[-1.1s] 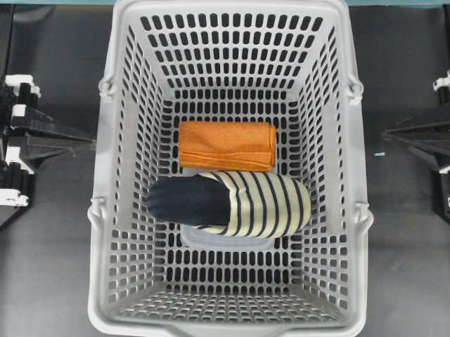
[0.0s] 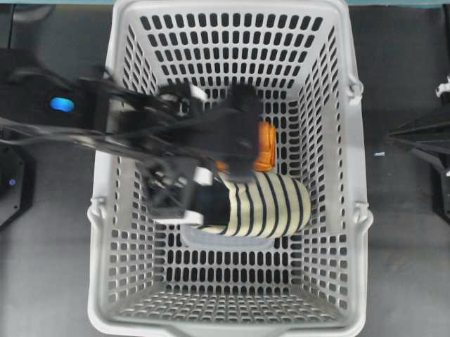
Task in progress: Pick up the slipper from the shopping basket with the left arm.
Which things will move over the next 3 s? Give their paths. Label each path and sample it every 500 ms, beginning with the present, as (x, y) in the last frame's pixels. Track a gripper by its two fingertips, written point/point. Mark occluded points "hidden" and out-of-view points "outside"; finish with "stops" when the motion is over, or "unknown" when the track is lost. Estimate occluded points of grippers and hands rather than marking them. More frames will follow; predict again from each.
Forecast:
striped slipper: (229, 203) (229, 203) (229, 203) (230, 203) (231, 201) (234, 196) (237, 190)
left gripper: (188, 116)/(177, 200) (223, 129)/(216, 214) (237, 150)/(232, 223) (239, 162)/(235, 221) (240, 167)/(236, 217) (240, 162)/(236, 212) (241, 157)/(237, 207)
right gripper: (387, 133)/(387, 138) (389, 133)/(389, 138) (388, 141)/(388, 145) (386, 146)/(386, 150) stops

